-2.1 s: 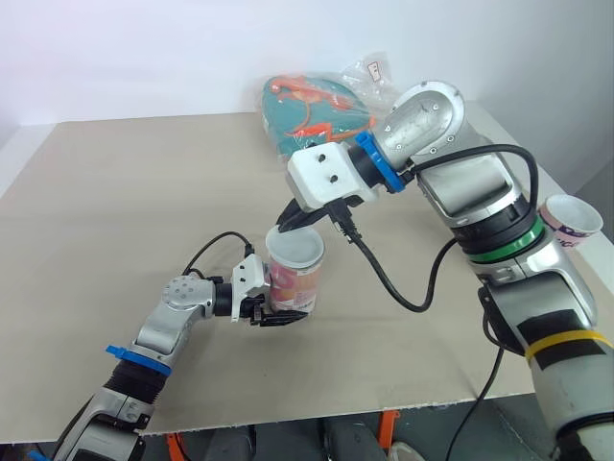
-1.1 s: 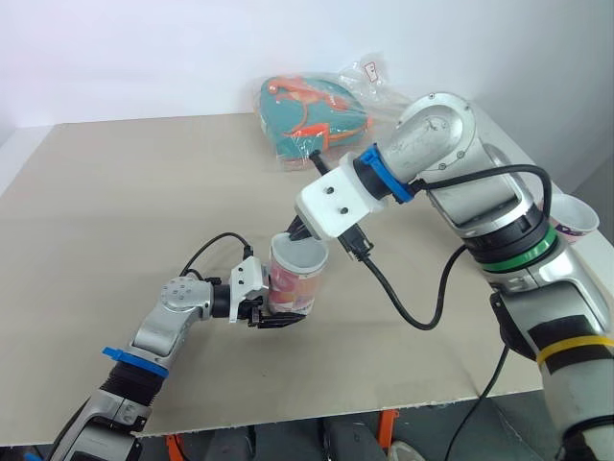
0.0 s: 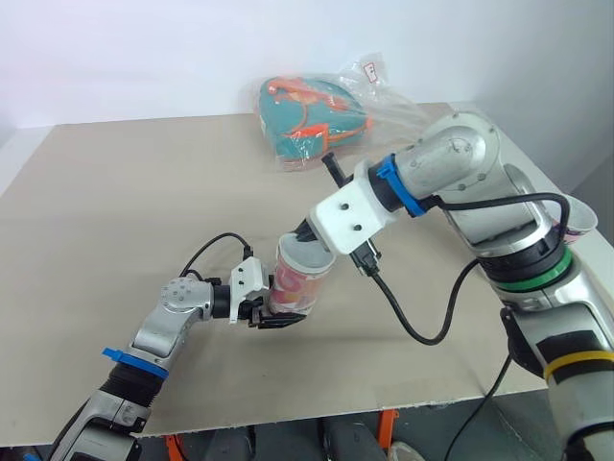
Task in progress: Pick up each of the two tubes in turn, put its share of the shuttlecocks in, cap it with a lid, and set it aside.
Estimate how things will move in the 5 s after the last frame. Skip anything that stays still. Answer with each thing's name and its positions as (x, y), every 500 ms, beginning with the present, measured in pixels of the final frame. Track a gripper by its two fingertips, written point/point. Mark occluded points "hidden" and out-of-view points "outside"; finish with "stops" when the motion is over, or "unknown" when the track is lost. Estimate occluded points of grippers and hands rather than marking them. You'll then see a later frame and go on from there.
white round lid: (306, 252) (296, 248) (296, 248) (296, 248) (295, 248) (293, 249) stops
right gripper: (296, 239)/(293, 232) (287, 235)/(277, 218) (286, 223)/(275, 201) (287, 207)/(285, 201) (287, 237)/(284, 230) (288, 259)/(285, 253) (291, 256)/(288, 250) (302, 242)/(300, 237) (314, 238)/(313, 228) (325, 270)/(326, 242) (336, 302)/(340, 255)

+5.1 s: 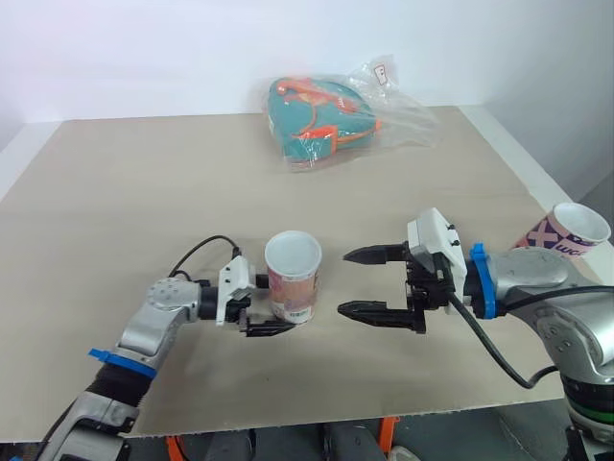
pink shuttlecock tube: (293, 279) (297, 279) (300, 279) (291, 277) (295, 275) (387, 206) (481, 203) (463, 221) (458, 225) stops
white round lid: (293, 253) (299, 255) (302, 255) (292, 251) (296, 248) (405, 176) (507, 172) (486, 190) (479, 197) stops
left gripper: (296, 325)/(292, 283) (261, 310)/(252, 274) (246, 323)/(242, 276) (234, 325)/(227, 278) (241, 327)/(234, 280) (283, 275)/(268, 234) (328, 255)/(310, 219) (325, 255)/(307, 218) (328, 253)/(310, 214) (323, 248)/(306, 211) (255, 302)/(236, 277)
right gripper: (338, 308)/(342, 257) (328, 316)/(335, 268) (303, 312)/(310, 266) (288, 309)/(295, 264) (285, 300)/(293, 265) (363, 230)/(382, 210) (450, 217)/(473, 206) (436, 231)/(459, 219) (420, 251)/(451, 240) (423, 279)/(455, 269) (366, 312)/(383, 283)

